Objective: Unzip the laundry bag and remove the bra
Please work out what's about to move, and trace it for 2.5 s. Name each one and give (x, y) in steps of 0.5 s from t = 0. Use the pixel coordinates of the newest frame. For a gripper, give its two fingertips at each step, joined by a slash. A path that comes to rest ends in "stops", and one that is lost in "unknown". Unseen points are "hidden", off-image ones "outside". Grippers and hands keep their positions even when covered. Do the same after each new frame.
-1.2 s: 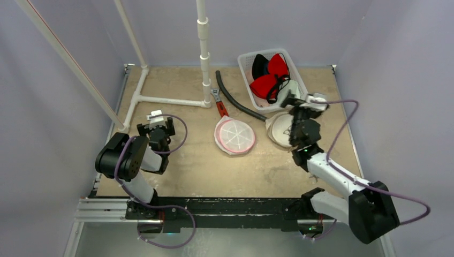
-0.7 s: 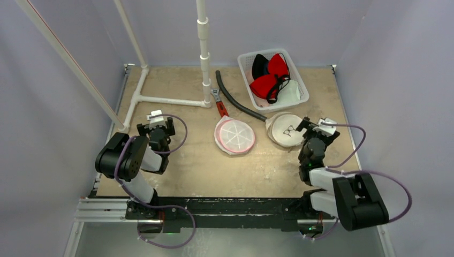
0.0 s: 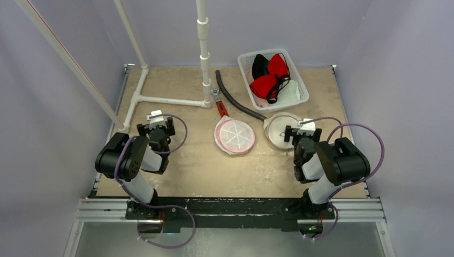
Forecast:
robot's right gripper: (291, 126)/(311, 128) (292, 118)/(312, 121) (291, 111)/(311, 113) stops

